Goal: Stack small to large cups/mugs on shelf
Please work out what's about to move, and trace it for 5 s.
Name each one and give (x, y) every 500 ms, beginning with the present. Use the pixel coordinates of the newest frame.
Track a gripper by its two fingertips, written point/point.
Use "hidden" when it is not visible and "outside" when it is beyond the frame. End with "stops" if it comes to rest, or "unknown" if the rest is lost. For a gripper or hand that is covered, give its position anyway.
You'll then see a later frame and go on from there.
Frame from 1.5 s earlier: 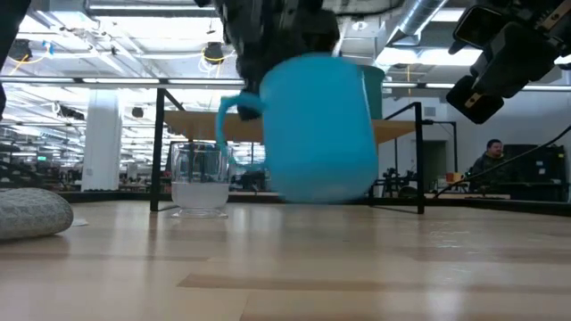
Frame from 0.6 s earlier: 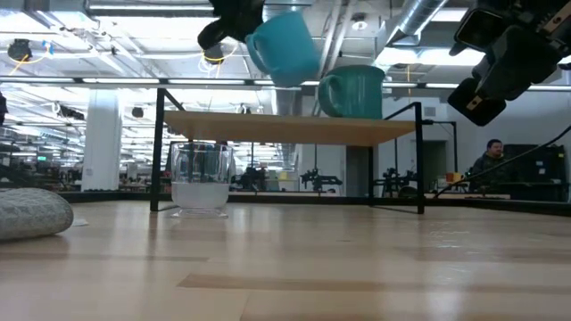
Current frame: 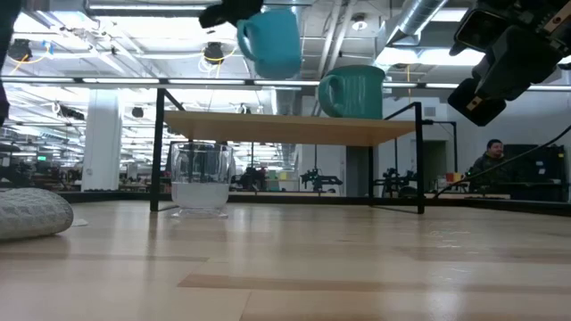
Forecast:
light blue mug: (272, 45) (274, 66) (277, 88) (279, 91) (281, 92) stops
robot's left gripper: (261, 45)/(261, 45) (263, 84)/(263, 84) (266, 88)/(266, 88) (271, 96)/(271, 96) (268, 99)/(273, 97) (273, 97)/(284, 93) (273, 87)/(283, 82) (254, 60)/(262, 58) outside outside (195, 28)/(199, 17)
robot's right gripper: (485, 95)/(484, 96) (486, 94)/(484, 96) (487, 95)/(485, 97) (487, 96)/(486, 97) (491, 100)/(489, 102) (492, 101)/(490, 102) (492, 101)/(490, 102) (491, 101)/(490, 102) (489, 99)/(487, 101) (477, 86)/(475, 88) (465, 76)/(464, 78)

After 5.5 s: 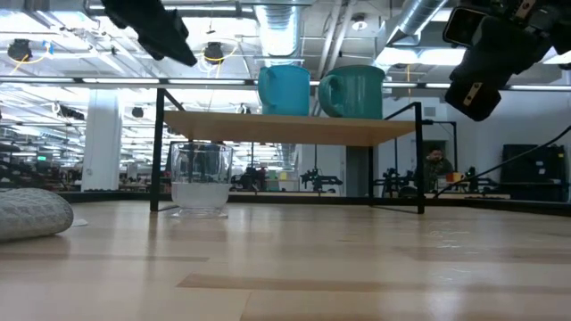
clear glass mug: (201, 179) (201, 179) (201, 179) (202, 133) (203, 87) (204, 41) (211, 25) (216, 26) (218, 51) (220, 76) (219, 86)
robot's left gripper: (195, 61)/(188, 51) (191, 120)/(177, 120) (192, 152)/(179, 154) (182, 181)/(170, 184) (180, 168)/(180, 167) (203, 18)/(203, 18) outside (239, 22)/(239, 22) (237, 68)/(237, 68) (239, 80)/(239, 80) (236, 93)/(236, 93)
robot's right gripper: (457, 78)/(456, 80) (454, 76)/(453, 78) (454, 76)/(453, 78) (454, 76)/(453, 78) (454, 76)/(453, 78) (451, 77)/(450, 79) (444, 80)/(443, 81) (447, 80)/(447, 82) (471, 72)/(470, 74) (487, 75)/(486, 77) (496, 81)/(494, 83)

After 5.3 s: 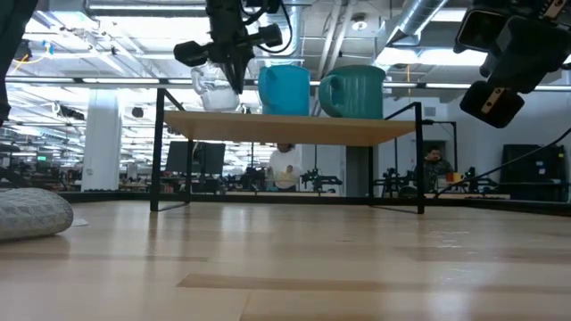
clear glass mug: (217, 86) (220, 89) (225, 91) (228, 92) (227, 91) (226, 91) (224, 91) (221, 90) stops
robot's left gripper: (239, 95)/(239, 95) (238, 106)/(238, 106) (253, 100)/(255, 100) (241, 100)/(248, 98) (240, 98)/(247, 97) (242, 96)/(252, 94) (236, 96)/(249, 92) (224, 89)/(238, 86) (225, 85)/(240, 82) (232, 89)/(246, 86) (241, 86)/(255, 81)

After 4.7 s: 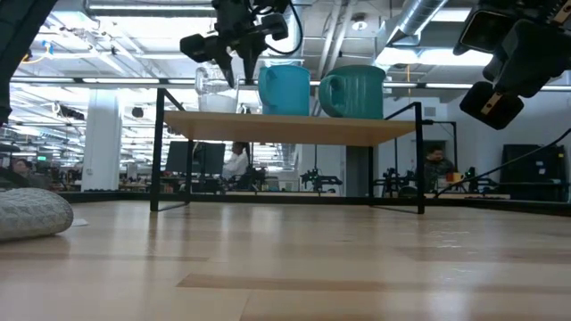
robot's left gripper: (233, 88)/(247, 85) (240, 86)/(254, 81) (239, 87)/(253, 83) (240, 88)/(253, 83) (238, 87)/(249, 83) (242, 86)/(243, 85) (237, 84)/(237, 84) (235, 85)/(237, 85) (233, 86)/(240, 82) (242, 63)/(249, 58) (228, 2)/outside
robot's right gripper: (504, 89)/(503, 91) (504, 89)/(503, 91) (504, 90)/(502, 91) (504, 90)/(503, 91) (504, 90)/(502, 91) (503, 90)/(501, 92) (501, 91)/(500, 92) (498, 92)/(496, 94) (498, 92)/(496, 94) (498, 92)/(497, 94) (492, 92)/(490, 94)

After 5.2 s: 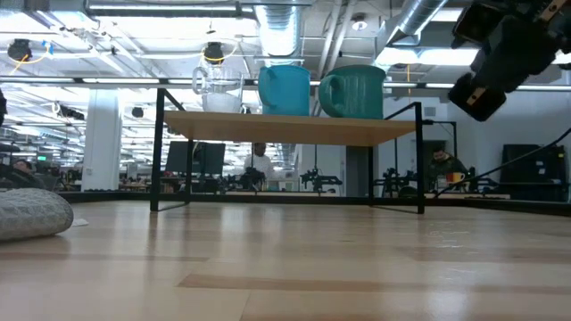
robot's left gripper: outside outside (188, 5)/(189, 5) (168, 30)/(168, 30) (179, 53)/(179, 53) (183, 84)/(183, 84) (178, 94)/(178, 94) (161, 103)/(161, 103) (151, 135)/(151, 135) (142, 152)/(142, 152) (141, 152)/(141, 152)
robot's right gripper: (478, 83)/(477, 85) (452, 57)/(451, 59) (436, 49)/(435, 50) (429, 53)/(428, 55) (420, 82)/(419, 83) (413, 91)/(412, 92) (413, 96)/(412, 97) (413, 102)/(413, 103) (413, 106)/(413, 107) (421, 133)/(420, 134) (444, 175)/(444, 176)

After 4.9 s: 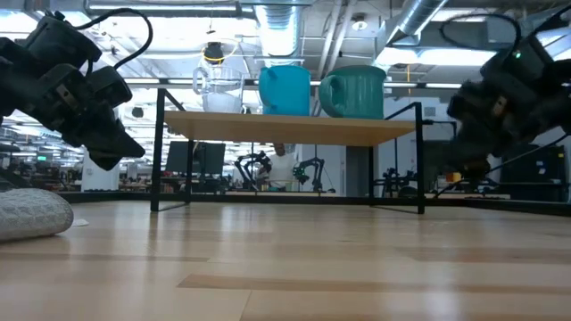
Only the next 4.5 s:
robot's right gripper: (434, 159)/(433, 160) (466, 198)/(465, 199) (464, 198)/(463, 199) (455, 202)/(455, 202) stops

